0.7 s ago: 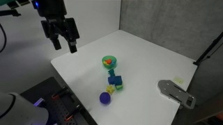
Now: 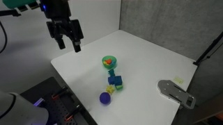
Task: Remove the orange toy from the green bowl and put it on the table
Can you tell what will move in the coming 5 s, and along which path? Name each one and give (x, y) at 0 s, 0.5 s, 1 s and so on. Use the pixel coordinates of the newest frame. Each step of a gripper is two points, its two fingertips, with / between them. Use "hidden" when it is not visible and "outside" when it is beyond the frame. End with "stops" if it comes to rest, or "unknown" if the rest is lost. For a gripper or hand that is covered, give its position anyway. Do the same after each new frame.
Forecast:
gripper: (77, 53)/(64, 50) (90, 49)/(77, 46) (99, 47)/(88, 43) (105, 43)/(95, 40) (106, 42)/(96, 39) (108, 47)/(99, 44) (111, 52)/(103, 49) (111, 56)/(105, 53) (112, 58)/(106, 55) (112, 61)/(106, 58) (111, 63)/(107, 60)

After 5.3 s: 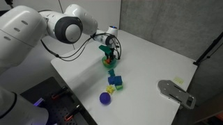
orange toy: (108, 61) (107, 57) (101, 52) (96, 56) (96, 59) (98, 63) (98, 65) stops
gripper: (111, 62)/(108, 60) (110, 57)/(108, 55) (104, 53)/(101, 51) (99, 56)/(96, 54) (99, 61)/(96, 60) (101, 61)/(98, 60) (103, 60)/(96, 59) (102, 57)/(95, 56) (105, 55)/(97, 52) (107, 52)/(99, 48) (100, 48)/(93, 43)

